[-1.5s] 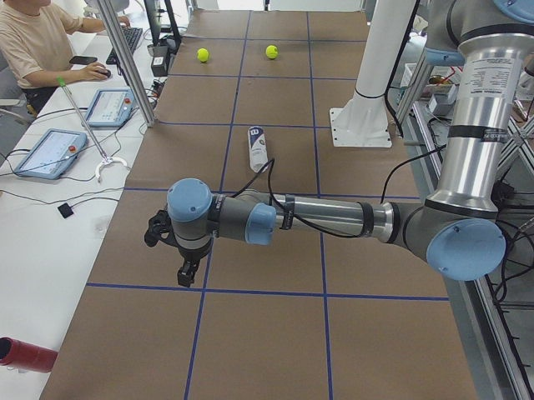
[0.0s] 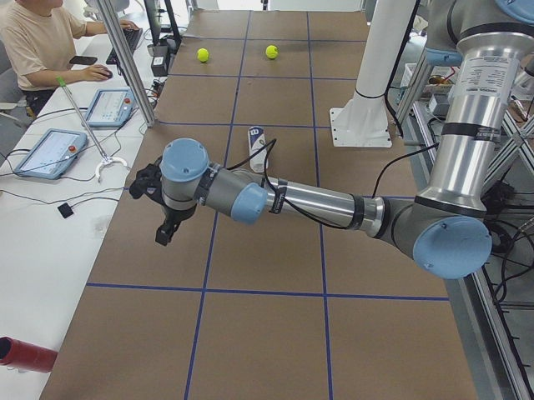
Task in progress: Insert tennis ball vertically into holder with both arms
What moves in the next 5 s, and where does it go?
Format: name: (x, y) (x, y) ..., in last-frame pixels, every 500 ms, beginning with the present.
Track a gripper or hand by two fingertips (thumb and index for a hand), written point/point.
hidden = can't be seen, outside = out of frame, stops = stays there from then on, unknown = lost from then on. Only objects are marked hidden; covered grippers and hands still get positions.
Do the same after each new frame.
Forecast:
robot's left gripper: (166, 229)/(185, 204) (179, 150)/(201, 135) (210, 120)/(230, 111) (237, 119)/(257, 115) (243, 123)/(263, 122) (245, 128)/(264, 127) (246, 131)/(264, 130) (248, 135)/(266, 134) stops

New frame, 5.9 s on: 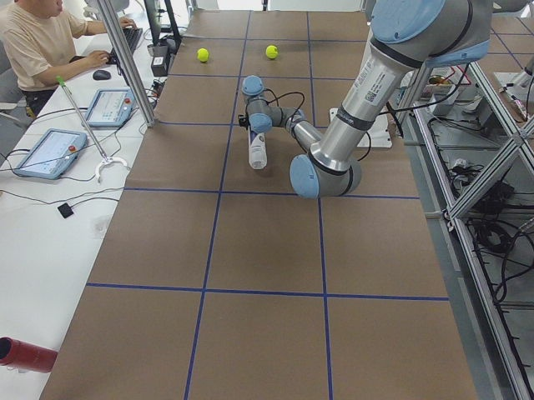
clear tennis ball can with white label: (257, 145) (260, 128) (263, 112) (266, 98) (271, 90) (273, 86) (266, 88) (261, 90) stops
hand on the left: (106, 57)/(113, 57) (106, 57)/(113, 57) (106, 56)/(112, 57) (105, 56)/(111, 57) (103, 63)/(110, 65) (101, 69)/(109, 73) stops
robot's left gripper: (248, 128)/(264, 127) (248, 112)/(264, 111) (253, 90)/(268, 88) (254, 80)/(270, 77) (256, 67)/(272, 63) (260, 61)/(276, 57) (250, 67)/(266, 63) stops
robot's right gripper: (265, 16)/(264, 10) (265, 16)/(263, 10) (265, 16)/(263, 10) (265, 16)/(263, 10) (264, 15)/(263, 10) (264, 15)/(263, 9) (263, 14)/(261, 9) (260, 15)/(260, 10) (263, 34)/(263, 27) (269, 45)/(268, 38) (270, 53)/(269, 46)

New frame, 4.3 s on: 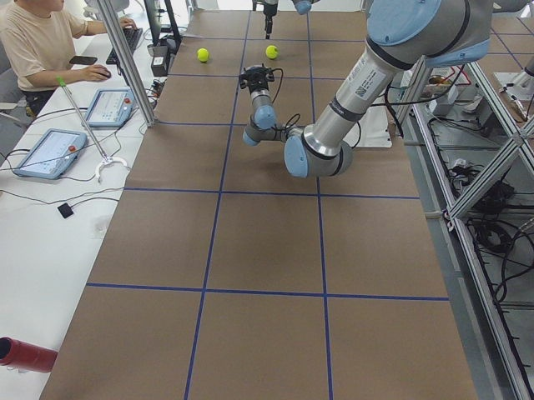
clear tennis ball can with white label: (261, 90) (261, 90) (261, 90) (261, 91) (263, 93) (264, 96) (266, 98) (268, 99) stops
yellow tennis ball: (271, 52) (271, 52) (271, 52) (271, 51) (270, 50) (269, 48) (269, 46) (268, 41) (268, 37) stops
black smartphone: (83, 60) (83, 60) (83, 60) (82, 60) (81, 58) (79, 55) (79, 53) (81, 52) (83, 50) stops
hand on the left: (102, 70)/(110, 73) (102, 70)/(110, 73) (102, 70)/(110, 73) (100, 69)/(109, 72) (93, 63)/(101, 65) (85, 56)/(94, 58) (81, 52)/(89, 54) stops
hand on the right: (127, 26)/(136, 26) (127, 26)/(136, 26) (127, 26)/(136, 26) (123, 27)/(132, 28) (104, 36)/(113, 38) (85, 44)/(93, 47) (75, 49)/(81, 53) (79, 48)/(82, 52) (83, 46)/(84, 51) (84, 43)/(85, 49) (85, 41)/(87, 47)
robot's left gripper: (247, 70)/(263, 66) (247, 69)/(263, 66) (247, 70)/(263, 66) (247, 70)/(263, 67) (247, 70)/(263, 67) (248, 75)/(264, 72) (255, 79)/(271, 75) stops
robot's right gripper: (268, 43)/(267, 35) (270, 51)/(269, 44) (271, 56)/(269, 48) (273, 60)/(271, 52) (273, 61)/(271, 53) (272, 60)/(271, 54) (269, 52)/(268, 47) (269, 45)/(268, 42) stops

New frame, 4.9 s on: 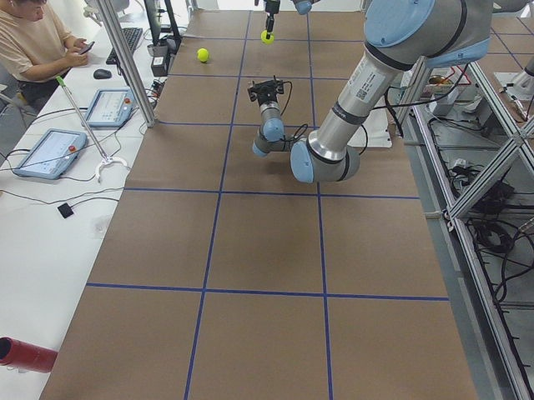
hand on the left: (82, 50)/(88, 54) (82, 49)/(88, 54) (82, 48)/(88, 53) (83, 47)/(89, 53) (83, 47)/(89, 53) (83, 47)/(89, 53) (82, 48)/(89, 53) (77, 54)/(82, 59) (73, 60)/(75, 65) (64, 66)/(66, 72) (51, 73)/(54, 78)
robot's left gripper: (255, 82)/(274, 78) (255, 83)/(274, 78) (254, 84)/(273, 80) (255, 87)/(274, 83) (257, 74)/(276, 69) (253, 72)/(273, 66) (253, 85)/(273, 80) (255, 100)/(275, 95) (260, 109)/(280, 105) (261, 105)/(281, 104) (265, 101)/(284, 100)

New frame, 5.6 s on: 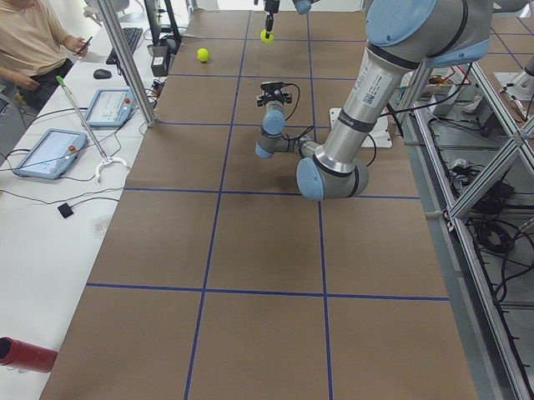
yellow tennis ball: (267, 36) (266, 35) (265, 35) (261, 37) (257, 40) (259, 49) (267, 64) (271, 72) (270, 73) (271, 75) hidden
black smartphone: (84, 46) (72, 35) (59, 24) (66, 31) (73, 38) (80, 42) (87, 43) stops
hand on the left: (36, 82)/(39, 87) (50, 74)/(53, 80) (64, 67)/(66, 73) (70, 58)/(73, 63) (76, 49)/(79, 52) (80, 44)/(85, 48) (84, 45)/(90, 49) (85, 45)/(91, 49) (84, 44)/(90, 48) (82, 46)/(89, 50) (87, 54)/(94, 57)
hand on the right: (83, 39)/(88, 45) (72, 34)/(77, 35) (61, 29)/(66, 26) (67, 32)/(72, 30) (73, 34)/(79, 34) (79, 36)/(84, 38) (85, 37)/(88, 41) stops
robot's right gripper: (267, 43)/(267, 40) (267, 42)/(266, 39) (265, 40)/(264, 37) (259, 32)/(258, 30) (252, 35)/(255, 36) (260, 54)/(264, 53) (269, 71)/(272, 67) (269, 78)/(272, 72) stops

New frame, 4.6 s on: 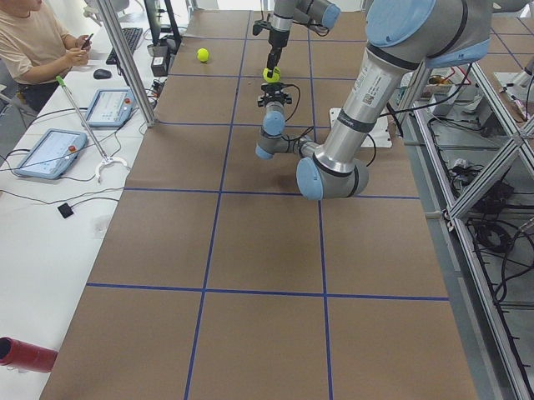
hand on the left: (82, 47)/(88, 51) (88, 56)/(96, 59) (95, 64)/(103, 67) (98, 68)/(107, 72) (98, 68)/(107, 72) (94, 60)/(101, 63) (85, 45)/(92, 48) stops
robot's right gripper: (270, 80)/(274, 74) (270, 80)/(274, 73) (270, 78)/(275, 71) (263, 68)/(268, 61) (242, 46)/(243, 37) (218, 43)/(218, 36) (209, 44)/(209, 36) (198, 51)/(201, 43) (200, 59)/(204, 50) stops

